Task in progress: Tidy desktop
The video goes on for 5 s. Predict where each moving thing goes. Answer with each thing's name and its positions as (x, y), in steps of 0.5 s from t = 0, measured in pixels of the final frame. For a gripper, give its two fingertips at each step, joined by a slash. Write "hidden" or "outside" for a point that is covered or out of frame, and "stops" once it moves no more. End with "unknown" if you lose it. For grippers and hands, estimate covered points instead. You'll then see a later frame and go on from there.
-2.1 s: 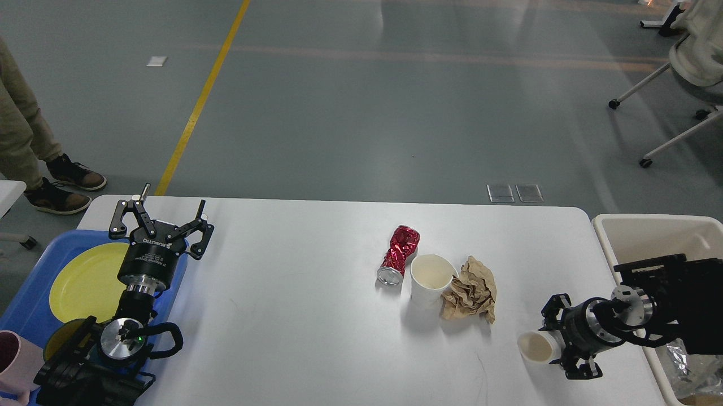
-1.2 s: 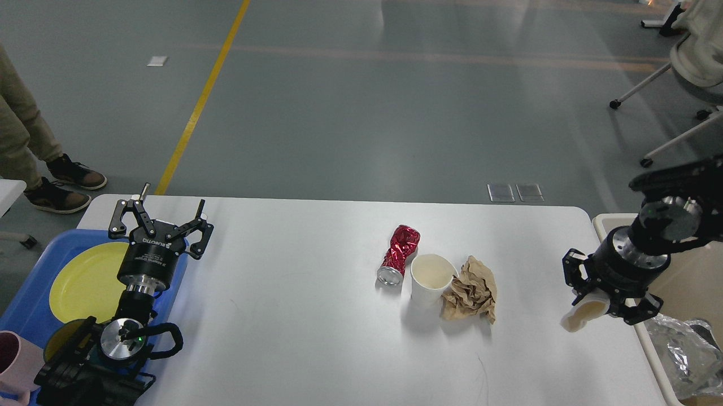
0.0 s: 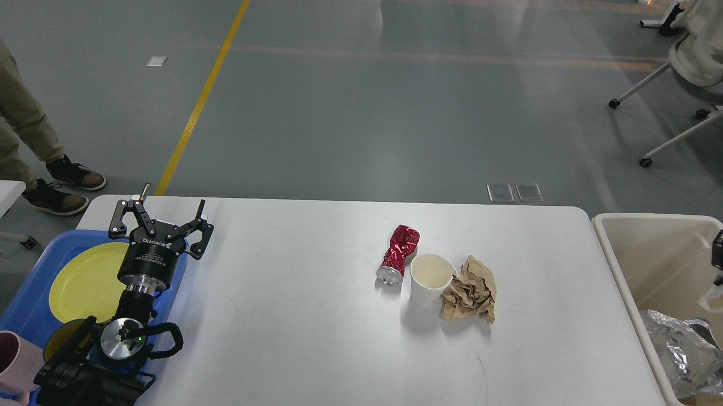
squashed white paper cup: (714, 298) hidden hidden hidden (717, 330) hidden hidden hidden hidden hidden hidden
robot's right gripper: outside outside outside (704, 361)/(704, 361) (685, 334)/outside (687, 334)/outside (668, 285)/(717, 314) (595, 247)/(652, 259) (527, 242)/(593, 250) (523, 218)/(587, 231) (511, 242)/(563, 259)

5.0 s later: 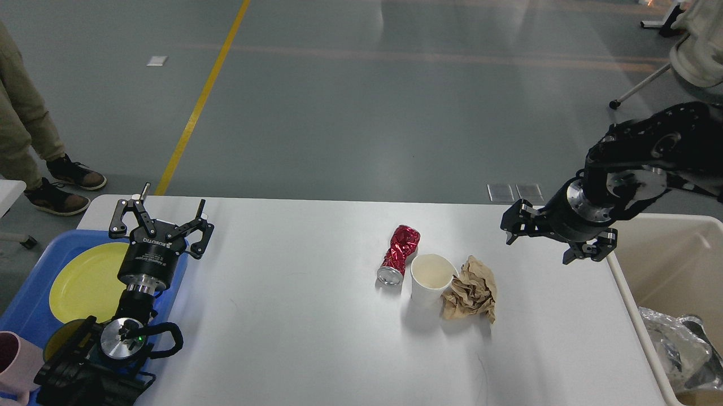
crumpled brown paper: (471, 292) (471, 292) (471, 294) (476, 299) (483, 302) (499, 295) (544, 264) (592, 262) (652, 275) (706, 294) (698, 325)
robot's right gripper: (510, 242)/(562, 259) (481, 255)/(523, 277) (461, 272)/(500, 296) (472, 298)/(492, 311) (493, 312)/(493, 312) (511, 308)/(511, 308) (569, 273)/(569, 273) (597, 259)/(597, 259) (666, 248)/(666, 248) outside outside

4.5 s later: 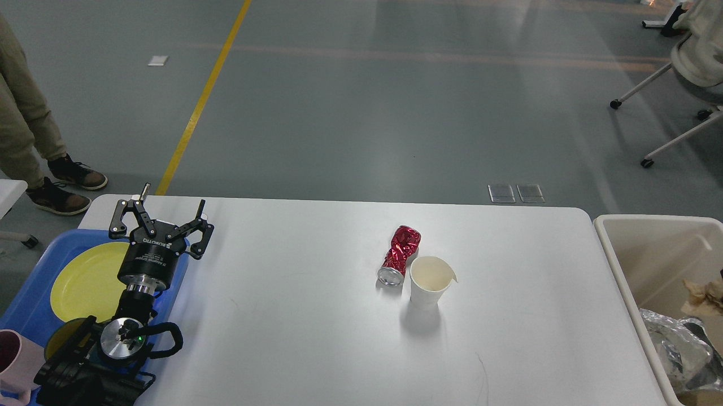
crumpled brown paper: (708, 298) (697, 328) (688, 347) (692, 348) (693, 353) stops
robot's right gripper: outside outside (689, 370)/(689, 370) (684, 339)/outside (688, 333)/outside (677, 268)/outside (581, 224)/(645, 231) (492, 228)/(553, 232) (479, 232)/(536, 238) (453, 267)/(500, 278) (431, 279)/(473, 289)

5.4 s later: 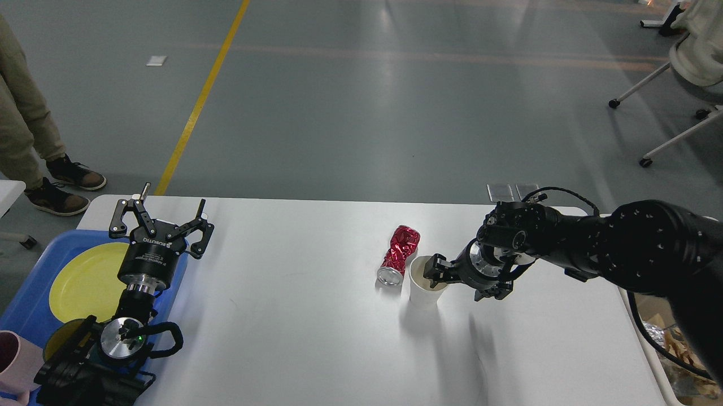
white paper cup: (428, 282) (435, 286) (446, 288) (501, 262) (529, 239) (652, 234) (704, 301) (702, 339) (688, 362) (683, 350) (675, 338)
robot's right gripper: (435, 286)/(471, 296) (454, 295)/(454, 295) (456, 298)/(456, 298) (517, 270)/(517, 270) (544, 251)/(544, 251) (677, 248)/(677, 248) outside (715, 370)/(715, 370) (688, 361)/outside (698, 348)/outside (689, 328)/outside

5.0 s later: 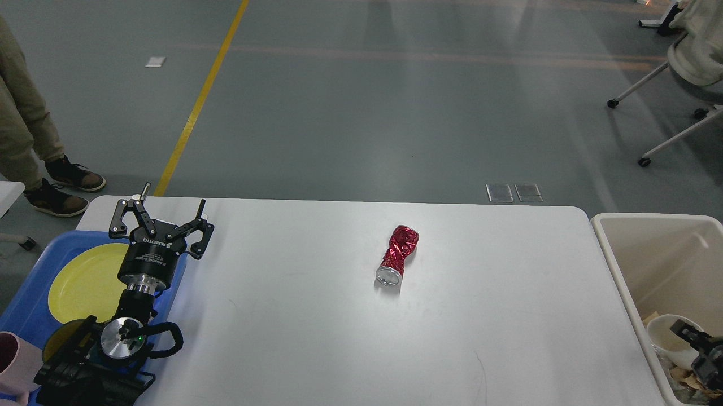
white paper cup: (676, 341) (663, 315) hidden hidden hidden hidden hidden hidden hidden hidden hidden
robot's right gripper: (692, 334)/outside (664, 267)/(712, 297) (583, 189)/(643, 201) (541, 214)/(611, 216) (482, 217)/(542, 223) (390, 228)/(435, 237) (377, 245)/(415, 260) (387, 255)/(421, 275) (381, 253)/(411, 276) (381, 258)/(409, 280) (381, 259)/(406, 279)

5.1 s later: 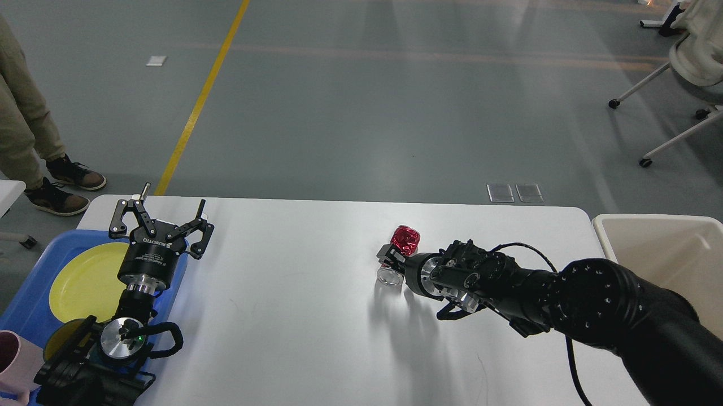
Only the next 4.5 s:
crushed red can: (398, 256) (399, 255) (400, 255) (399, 258) (394, 264) (405, 245) (450, 229) (499, 219) (541, 217) (555, 219)
robot's right gripper: (381, 259)/(406, 279) (382, 260)/(406, 279) (389, 268)/(398, 275) (392, 280)/(392, 280) (387, 283)/(387, 283) (395, 262)/(395, 262) (451, 242)/(451, 242) (502, 241)/(502, 241) (554, 244)/(554, 244) (621, 237)/(621, 237)

